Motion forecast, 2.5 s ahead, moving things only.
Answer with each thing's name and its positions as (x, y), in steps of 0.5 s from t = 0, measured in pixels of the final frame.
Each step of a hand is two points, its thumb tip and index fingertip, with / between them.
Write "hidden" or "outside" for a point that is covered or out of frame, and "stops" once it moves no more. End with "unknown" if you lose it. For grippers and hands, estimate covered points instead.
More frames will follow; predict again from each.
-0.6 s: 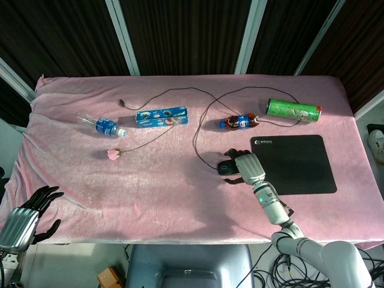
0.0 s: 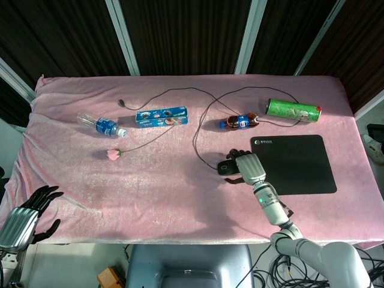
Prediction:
black wired mouse: (233, 167) (242, 164) (278, 160) (297, 166) stops
right robot hand: (225, 179)/(226, 157) (233, 172)/(239, 154) (274, 168)/(278, 151) (289, 175)/(297, 151) (293, 187)/(304, 151) (300, 205)/(320, 166)

